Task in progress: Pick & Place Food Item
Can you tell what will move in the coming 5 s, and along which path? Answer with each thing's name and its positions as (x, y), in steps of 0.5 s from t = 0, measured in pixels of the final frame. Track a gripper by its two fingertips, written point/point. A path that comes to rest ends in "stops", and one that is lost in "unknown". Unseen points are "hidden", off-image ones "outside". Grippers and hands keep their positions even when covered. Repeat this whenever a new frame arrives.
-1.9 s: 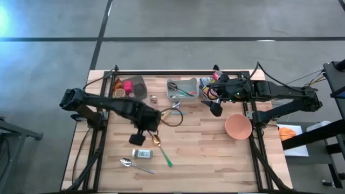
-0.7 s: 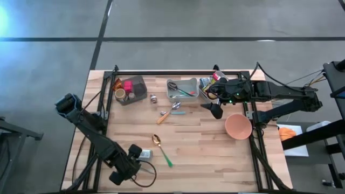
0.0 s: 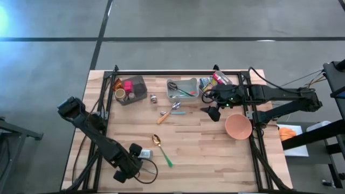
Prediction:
silver spoon: (136, 166) (136, 166) (137, 166) (137, 172) (138, 173) (149, 149) (161, 111) (170, 88) (175, 80) (177, 84) (180, 87)
robot's left gripper: (138, 159)/(131, 173) (138, 159)/(132, 172) (136, 162)/(133, 169) (134, 170)/(133, 170) (135, 170)/(135, 170) (146, 150)/(146, 150) (160, 112)/(160, 112) (166, 91)/(166, 91) (175, 78)/(175, 78) (181, 81)/(181, 81) (179, 87)/(179, 87)

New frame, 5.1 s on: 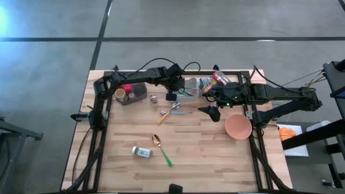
silver spoon: (180, 88) (179, 88) (176, 89) (174, 90) (173, 91) stops
light gray utensil bin: (183, 89) (179, 89) (177, 90) (176, 90) stops
robot's left gripper: (179, 87)/(179, 87) (176, 89)/(176, 89) (173, 88)/(173, 88) (173, 86)/(173, 86) (171, 90)/(171, 90) (170, 92)/(170, 92) (170, 92)/(170, 92) (170, 90)/(169, 93) (171, 88)/(168, 95) (172, 81)/(171, 89) (166, 94)/(170, 101)

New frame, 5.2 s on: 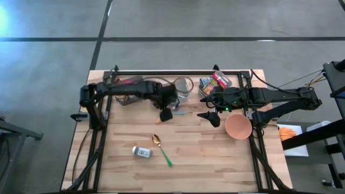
robot's left gripper: (166, 105)/(168, 112) (150, 124)/(152, 132) (140, 132)/(139, 136) (144, 136)/(143, 141) (139, 140)/(136, 149) (135, 143)/(131, 153) (137, 143)/(133, 153) (138, 143)/(134, 153) (139, 144)/(135, 154) stops

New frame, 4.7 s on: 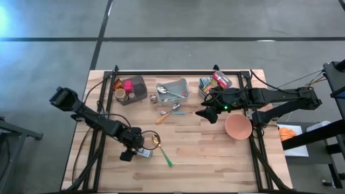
spice jar with white cap: (143, 152) (143, 151) (145, 151) (154, 137) (160, 126) (162, 124) (163, 123) (163, 123) (164, 118) (170, 104) (171, 100)
robot's left gripper: (139, 145)/(136, 155) (139, 147)/(136, 153) (141, 148)/(139, 155) (148, 137)/(148, 143) (156, 127)/(156, 133) (158, 126)/(157, 132) (158, 126)/(157, 132) (158, 127)/(157, 133) (158, 123)/(157, 132) (162, 98)/(162, 108) (163, 91)/(162, 103)
robot's right gripper: (195, 113)/(201, 105) (195, 113)/(201, 105) (195, 120)/(198, 109) (178, 122)/(181, 109) (170, 128)/(172, 115) (167, 130)/(169, 117) (165, 130)/(166, 118) (164, 127)/(165, 121) (166, 124)/(167, 118) (176, 106)/(177, 100) (178, 103)/(178, 96)

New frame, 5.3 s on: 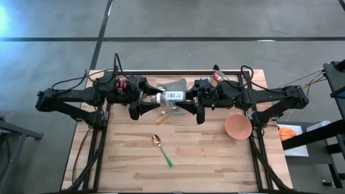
spice jar with white cap: (171, 98) (171, 99) (171, 99) (168, 97) (161, 93) (155, 90) (148, 87) (140, 86) (136, 86) (137, 90) (137, 93)
robot's left gripper: (164, 92)/(161, 105) (167, 95)/(163, 108) (168, 96)/(163, 108) (167, 98)/(164, 106) (165, 101)/(163, 108) (154, 89)/(155, 95) (140, 79)/(144, 83) (133, 78)/(139, 82) (136, 82)/(141, 86) (137, 85)/(142, 89) (136, 91)/(140, 95)
robot's right gripper: (175, 103)/(176, 96) (175, 104)/(175, 97) (175, 104)/(175, 97) (175, 104)/(175, 97) (175, 109)/(175, 96) (175, 108)/(176, 96) (175, 109)/(177, 96) (175, 110)/(178, 98) stops

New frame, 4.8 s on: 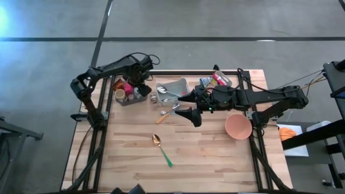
robot's left gripper: (137, 89)/(141, 93) (136, 91)/(140, 95) (134, 90)/(142, 97) (132, 87)/(139, 95) (134, 88)/(139, 99) (144, 113)/(148, 124) (159, 135)/(156, 149) (162, 139)/(157, 152) (164, 144)/(157, 156) (162, 147)/(157, 155) (159, 149)/(158, 150)
robot's right gripper: (175, 112)/(178, 100) (175, 112)/(178, 100) (175, 112)/(178, 100) (175, 112)/(178, 100) (176, 112)/(179, 101) (178, 117)/(182, 107) (178, 123)/(182, 112) (179, 126)/(183, 115) stops

